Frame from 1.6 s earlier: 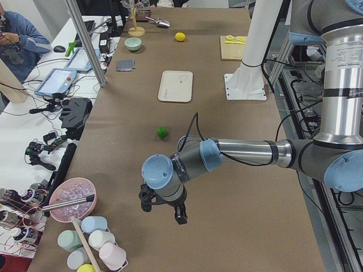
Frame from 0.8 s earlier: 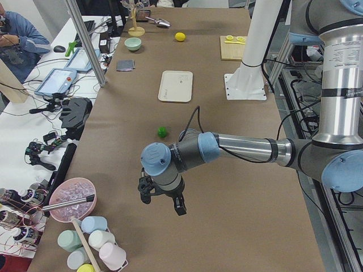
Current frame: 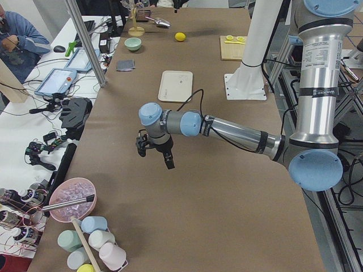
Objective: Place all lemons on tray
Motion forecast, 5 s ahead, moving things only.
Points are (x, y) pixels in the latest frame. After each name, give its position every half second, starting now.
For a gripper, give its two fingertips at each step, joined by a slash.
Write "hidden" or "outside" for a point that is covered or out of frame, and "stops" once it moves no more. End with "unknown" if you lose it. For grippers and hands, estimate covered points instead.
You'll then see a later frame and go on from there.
yellow lemon: (180, 37) (180, 37) (180, 37) (180, 37) (180, 37) (180, 37) (177, 39) (169, 44) (167, 55) (172, 72) (173, 74)
green lime: hidden hidden (162, 132) (162, 132) (162, 132) (162, 132) (161, 131) (158, 130) (156, 126) (155, 118) (153, 110)
robot's left gripper: (173, 168)/(169, 152) (163, 143)/(159, 130) (162, 137)/(158, 126) (162, 137)/(157, 126) (162, 136)/(158, 127) (164, 137)/(160, 129) (162, 136)/(158, 129) (159, 136)/(154, 128) (157, 131)/(153, 123) (156, 125)/(152, 117) (152, 117)/(149, 109)
robot's right gripper: (176, 14)/(178, 10) (174, 24)/(177, 20) (176, 32)/(178, 28) (178, 35)/(179, 30) (179, 39)/(181, 33) (180, 40)/(181, 35) (177, 38)/(178, 35) (167, 41)/(168, 38) (166, 58)/(166, 55) (172, 75)/(173, 71) (175, 78)/(175, 73)

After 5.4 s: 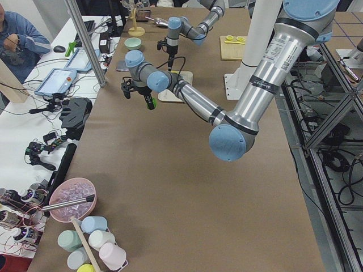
green lime: (151, 103) (151, 94) (156, 91) (163, 91) (170, 91) stops
robot's left gripper: (152, 109)/(149, 100) (150, 99)/(148, 91) (157, 90)/(154, 84) (166, 92)/(164, 86) (171, 94)/(169, 88) (171, 94)/(167, 86) (164, 104)/(162, 94) (162, 141)/(162, 129) (163, 177)/(162, 162) (162, 196)/(161, 178) (172, 217)/(171, 196)
robot's right gripper: (169, 71)/(171, 66) (163, 48)/(165, 43) (168, 33)/(169, 27) (174, 21)/(174, 15) (175, 6)/(176, 1) (180, 0)/outside (182, 0)/outside stops

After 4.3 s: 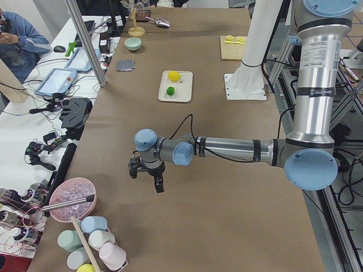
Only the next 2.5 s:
robot's left gripper: (162, 190)/(161, 174) (166, 209)/(166, 190) (180, 227)/(178, 205) (180, 222)/(178, 200) stops

